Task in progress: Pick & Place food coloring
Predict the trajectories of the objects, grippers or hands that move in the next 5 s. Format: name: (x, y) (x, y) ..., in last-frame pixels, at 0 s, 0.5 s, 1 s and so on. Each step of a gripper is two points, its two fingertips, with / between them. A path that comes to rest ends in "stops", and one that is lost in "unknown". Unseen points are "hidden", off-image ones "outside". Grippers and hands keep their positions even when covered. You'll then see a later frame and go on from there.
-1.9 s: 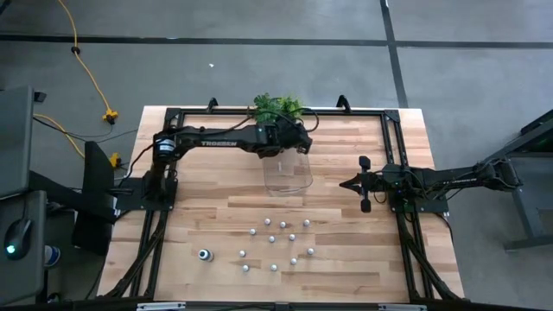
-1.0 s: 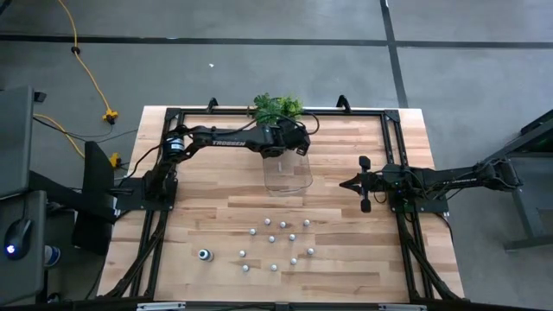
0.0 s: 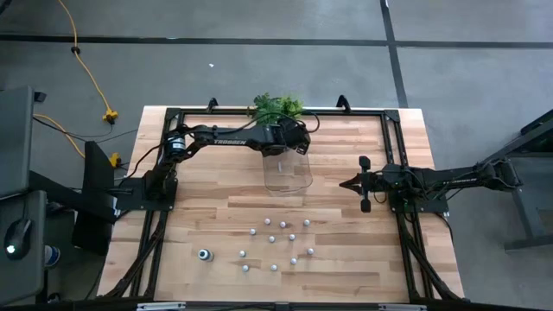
left gripper: (282, 136)/(292, 148) (282, 131)/(292, 143) (276, 129)/(286, 140) (255, 141)/(262, 152) (221, 177)/(223, 188) (199, 207)/(195, 219) (203, 221)/(197, 232) (207, 235)/(198, 245) (210, 247)/(199, 257) (213, 251)/(202, 260) (213, 252)/(203, 260)

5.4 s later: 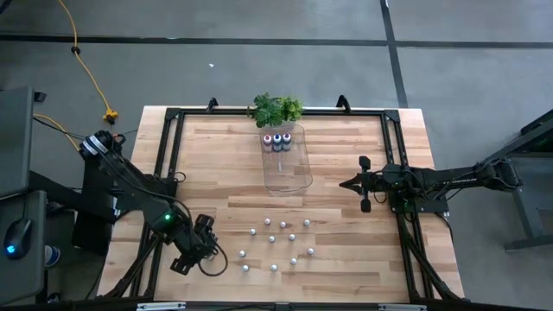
green food coloring bottle: (206, 255) (206, 255) (206, 255) (220, 243) (239, 220) (269, 180) hidden hidden hidden hidden hidden
left gripper: (213, 253)/(203, 261) (212, 253)/(204, 260) (212, 253)/(205, 260) (225, 242)/(219, 249) (245, 219)/(241, 227) (272, 177)/(271, 186) (290, 147)/(295, 154) (292, 141)/(297, 148) (292, 139)/(298, 146) stops

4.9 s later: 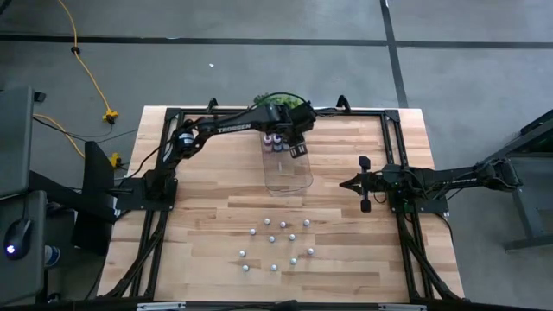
left gripper: (293, 136)/(300, 143) (293, 137)/(300, 144) (291, 136)/(302, 144) (290, 133)/(301, 142) (288, 132)/(296, 143) (279, 154)/(282, 166) (265, 191)/(261, 203) (253, 213)/(248, 224) (253, 221)/(248, 231) (254, 224)/(249, 234) (254, 226)/(250, 235)

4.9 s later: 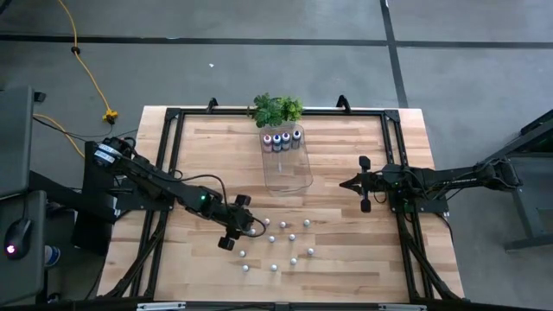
small white cap: (252, 232) (252, 232) (252, 232) (252, 232) (253, 231) (255, 227) (259, 207) (264, 185) hidden hidden hidden
left gripper: (254, 225)/(250, 235) (255, 228)/(251, 236) (254, 229)/(251, 235) (254, 229)/(251, 235) (255, 228)/(252, 235) (256, 225)/(255, 231) (260, 205)/(260, 211) (267, 178)/(269, 184) (278, 167)/(280, 172) (288, 156)/(291, 160) (292, 156)/(295, 160)

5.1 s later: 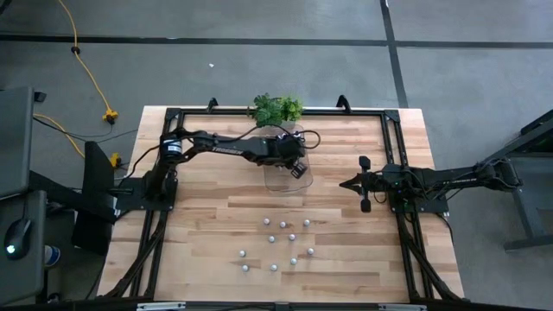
left gripper: (292, 156)/(296, 161) (292, 158)/(296, 162) (291, 156)/(297, 163) (291, 152)/(297, 159) (288, 148)/(293, 156) (285, 167)/(287, 177) (277, 187)/(277, 198) (251, 208)/(250, 217) (236, 226)/(233, 235) (238, 239)/(233, 248) (242, 246)/(237, 253)

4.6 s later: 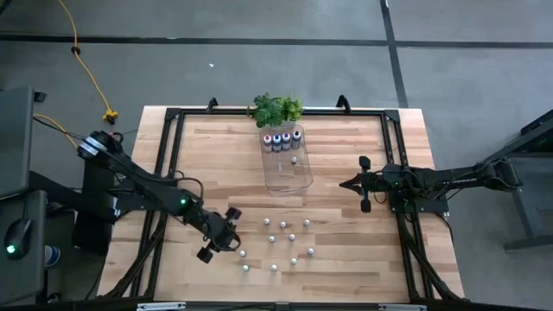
small white cap: (242, 253) (242, 253) (242, 253) (242, 253) (242, 253) (242, 253) (242, 253) (245, 251) (253, 240) (264, 205) hidden
left gripper: (239, 241)/(234, 250) (243, 247)/(238, 254) (245, 250)/(240, 257) (245, 250)/(240, 257) (245, 250)/(240, 257) (245, 251)/(240, 257) (245, 251)/(241, 256) (246, 248)/(243, 254) (254, 237)/(252, 243) (265, 203)/(264, 209) (273, 177)/(275, 182)

